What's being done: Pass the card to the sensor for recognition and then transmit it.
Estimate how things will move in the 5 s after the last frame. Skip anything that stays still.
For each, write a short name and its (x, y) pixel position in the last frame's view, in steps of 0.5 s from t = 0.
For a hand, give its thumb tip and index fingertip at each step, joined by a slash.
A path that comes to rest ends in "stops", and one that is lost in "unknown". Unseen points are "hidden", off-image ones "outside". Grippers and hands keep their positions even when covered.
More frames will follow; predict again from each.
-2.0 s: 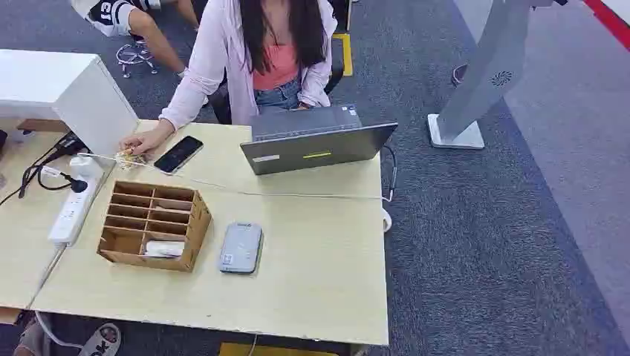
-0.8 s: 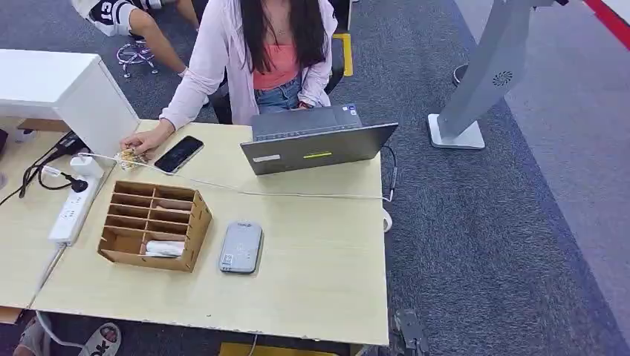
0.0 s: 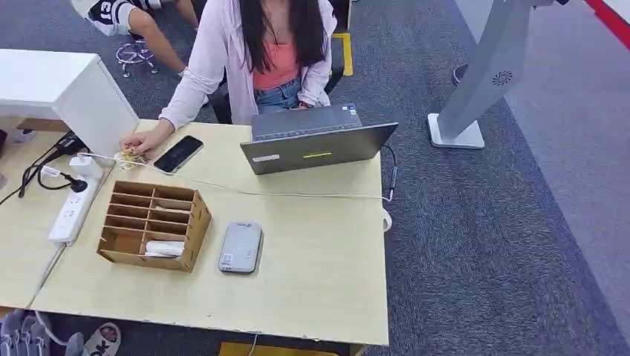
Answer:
yellow patterned card: (130, 159) (130, 159) (136, 159) (67, 97) (44, 119) (46, 119) (48, 110) (73, 114) (156, 127) (194, 143) (225, 178)
robot hand: (78, 336)/(42, 315) (30, 307)/(2, 295) (29, 187)/(0, 157) (37, 126)/(12, 52) (41, 130)/(22, 61) (42, 127)/(25, 66) (42, 114)/(38, 92) (63, 118)/(60, 103) (147, 131)/(146, 117) (186, 147)/(188, 134) (218, 181)/(221, 168)
human hand: (135, 153)/(122, 149) (135, 153)/(122, 149) (139, 150)/(131, 148) (69, 93)/(71, 89) (63, 111)/(57, 109) (67, 112)/(63, 107) (77, 116)/(71, 112) (130, 151)/(123, 151) (146, 161)/(135, 161) stops

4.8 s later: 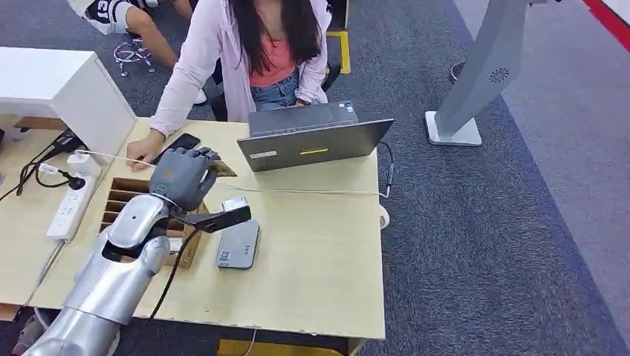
yellow patterned card: (220, 168) (232, 193) (237, 212) (233, 221) (231, 221) (221, 209) (178, 153) (135, 96) (123, 96) (130, 134) (138, 153)
robot hand: (213, 172)/(216, 158) (226, 195)/(229, 183) (232, 214)/(235, 201) (228, 223)/(232, 209) (226, 223)/(230, 209) (216, 212)/(219, 198) (171, 157)/(172, 143) (127, 101)/(125, 88) (113, 92)/(107, 63) (120, 115)/(108, 58) (139, 145)/(125, 80)
human hand: (143, 162)/(133, 164) (143, 162)/(133, 164) (143, 162)/(133, 164) (143, 162)/(133, 164) (143, 162)/(133, 164) (141, 157)/(131, 157) (134, 132)/(124, 122) (127, 107)/(117, 86) (127, 112)/(117, 94) (131, 138)/(122, 132) (141, 150)/(131, 147)

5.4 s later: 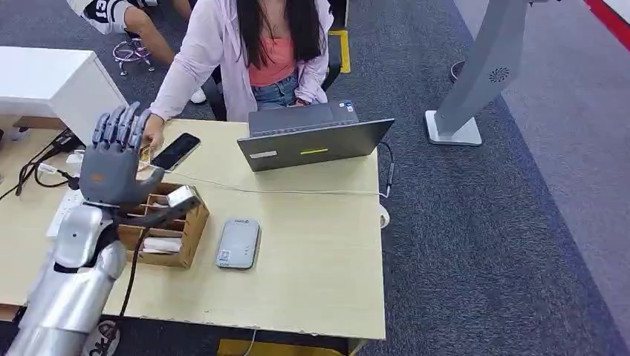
robot hand: (159, 172)/(147, 111) (172, 228)/(172, 169) (176, 268)/(185, 210) (166, 285)/(180, 227) (163, 285)/(174, 227) (161, 285)/(171, 226) (159, 281)/(166, 223) (155, 278)/(158, 220) (154, 276)/(157, 218) (149, 267)/(152, 231) (139, 247)/(141, 233)

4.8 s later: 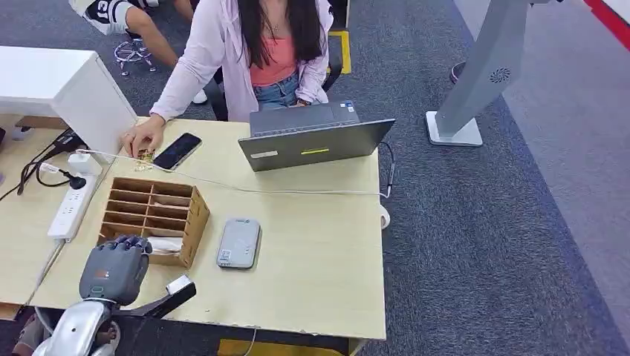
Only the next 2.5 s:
olive-brown card: hidden hidden hidden (121, 158) (84, 103) (47, 47)
robot hand: (144, 259)/(147, 245) (132, 228)/(134, 215) (120, 198)/(121, 185) (103, 163)/(102, 150) (64, 108)/(63, 95) (26, 52)/(24, 39)
human hand: (151, 151)/(135, 154) (151, 151)/(136, 154) (152, 151)/(136, 154) (143, 139)/(128, 146) (94, 81)/(85, 107) (44, 24)/(42, 67)

